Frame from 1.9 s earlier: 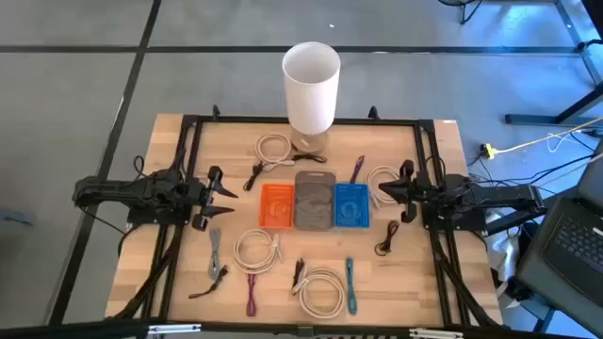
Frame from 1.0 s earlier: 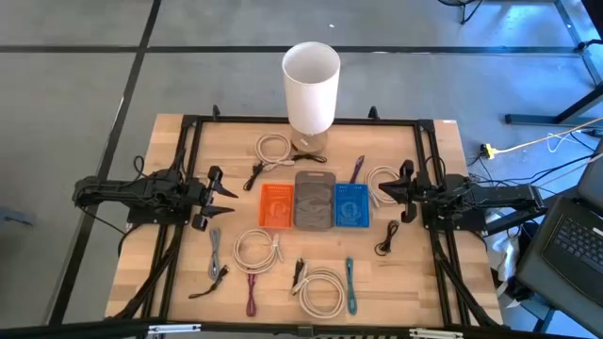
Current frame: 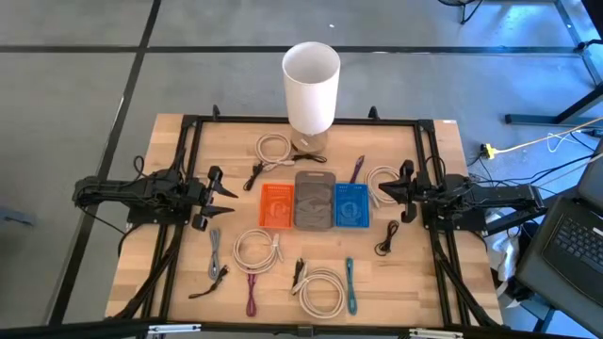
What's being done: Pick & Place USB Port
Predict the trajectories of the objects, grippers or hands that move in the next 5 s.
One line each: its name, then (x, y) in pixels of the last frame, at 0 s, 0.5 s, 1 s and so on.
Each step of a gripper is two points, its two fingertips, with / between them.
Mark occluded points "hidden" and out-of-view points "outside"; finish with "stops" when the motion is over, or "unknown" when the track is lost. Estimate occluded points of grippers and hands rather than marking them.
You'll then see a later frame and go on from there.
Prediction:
robot's left gripper: (238, 199)/(235, 211) (238, 199)/(235, 211) (238, 199)/(235, 211) (238, 199)/(235, 211) (238, 199)/(235, 211) (238, 199)/(235, 211) (239, 182)/(239, 194) (181, 138)/(179, 150) (201, 104)/(202, 115) (219, 107)/(219, 118) (234, 128)/(238, 135)
robot's right gripper: (379, 187)/(379, 186) (379, 187)/(379, 186) (379, 187)/(379, 186) (379, 187)/(379, 186) (379, 187)/(379, 186) (379, 187)/(379, 185) (384, 182)/(384, 180) (427, 148)/(427, 146) (384, 130)/(384, 128) (373, 153)/(373, 151) (412, 177)/(413, 176)

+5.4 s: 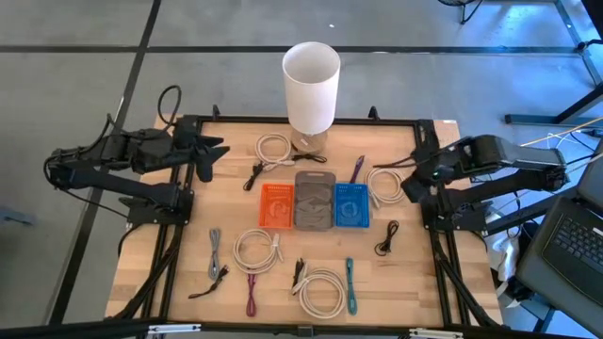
white coiled cable: (385, 186) (385, 186) (385, 186) (385, 186) (385, 186) (389, 185) (390, 182) (381, 172) (359, 173) (325, 181) (299, 191)
robot's right gripper: (408, 181)/(409, 180) (391, 192)/(392, 191) (389, 207)/(390, 206) (385, 208)/(389, 198) (382, 204)/(386, 196) (382, 204)/(385, 199) (384, 195)/(385, 193) (381, 177)/(382, 176) (352, 185)/(353, 184) (317, 194)/(318, 193) (289, 207)/(290, 206)

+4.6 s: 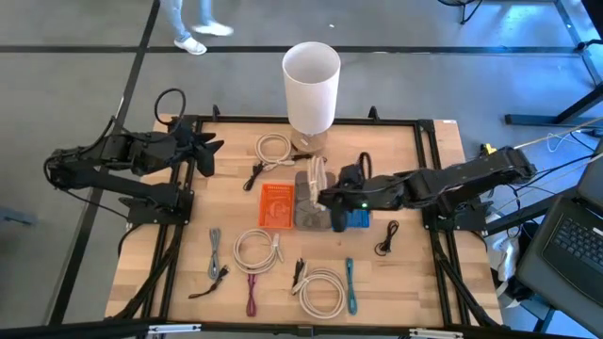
white coiled cable: (318, 183) (294, 193) (301, 194) (307, 195) (307, 196) (302, 198) (300, 202) (307, 202) (312, 202) stops
robot's left gripper: (218, 135)/(225, 142) (220, 139)/(227, 146) (220, 139)/(227, 147) (219, 136)/(226, 144) (219, 137)/(226, 145) (220, 138)/(227, 146) (220, 139)/(227, 147) (220, 139)/(227, 147) (220, 139)/(227, 147) (224, 145)/(230, 153) (238, 152)/(245, 160)
robot's right gripper: (311, 198)/(311, 196) (288, 207)/(288, 206) (308, 196)/(308, 196) (307, 203)/(307, 203) (305, 201)/(305, 201) (293, 206)/(294, 205) (291, 208)/(292, 208) (290, 209)/(294, 205) (286, 206)/(290, 200) (297, 191)/(296, 184) (337, 171)/(333, 161)

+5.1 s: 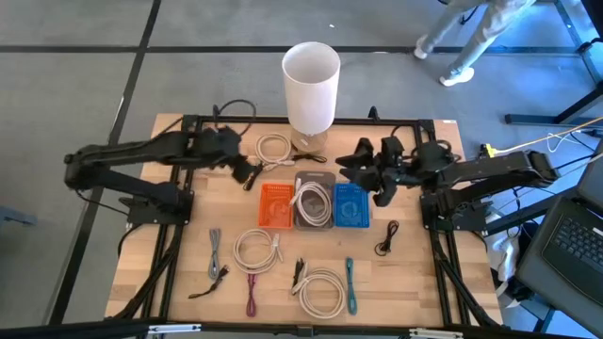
white coiled cable: (274, 152) (274, 152) (274, 152) (273, 153) (275, 156) (276, 160) (286, 173) (302, 188) (300, 188) (301, 195) (307, 202)
robot's left gripper: (239, 149)/(247, 156) (251, 148)/(260, 152) (254, 150)/(262, 152) (255, 151)/(262, 153) (247, 134)/(247, 134) (239, 131)/(239, 131) (285, 158)/(285, 158) (301, 167)/(301, 168) (295, 165)/(296, 166) (301, 174)/(301, 175) (306, 182)/(306, 183)
robot's right gripper: (339, 170)/(335, 161) (336, 175)/(333, 165) (336, 175)/(332, 166) (334, 179)/(331, 170) (335, 181)/(331, 172) (335, 183)/(331, 174) (348, 180)/(343, 171) (376, 171)/(370, 161) (371, 176)/(366, 166) stops

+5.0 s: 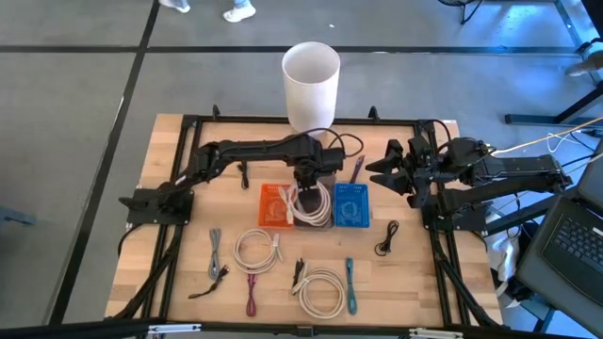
robot's left gripper: (306, 182)/(306, 183) (306, 187)/(306, 189) (304, 183)/(305, 193) (309, 171)/(311, 185) (284, 152)/(289, 166) (251, 143)/(258, 158) (231, 146)/(244, 154) (232, 166)/(245, 168) (230, 176)/(242, 176) (241, 175)/(252, 175) (241, 177)/(247, 177)

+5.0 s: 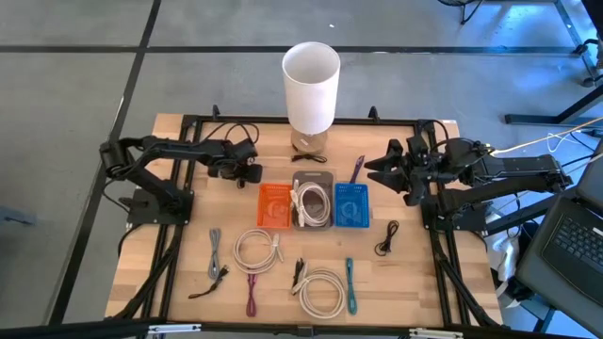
black bundled USB cable: (240, 173) (249, 167) (259, 170) (264, 185) (268, 202) (276, 204) stops
robot's left gripper: (241, 177)/(247, 177) (250, 173)/(251, 173) (259, 171)/(260, 171) (274, 204)/(275, 204) (270, 211)/(271, 211) (279, 208)/(280, 208) (277, 213)/(278, 214) (275, 215)/(283, 216) (276, 199)/(285, 201) (262, 161)/(269, 164) (249, 145)/(256, 150)
robot's right gripper: (367, 175)/(364, 166) (366, 177)/(363, 168) (365, 177)/(363, 168) (365, 177)/(363, 168) (365, 178)/(363, 169) (370, 185)/(368, 175) (387, 183)/(384, 173) (389, 181)/(386, 171) (389, 181)/(386, 171) (382, 163)/(386, 160) (362, 169)/(371, 171)

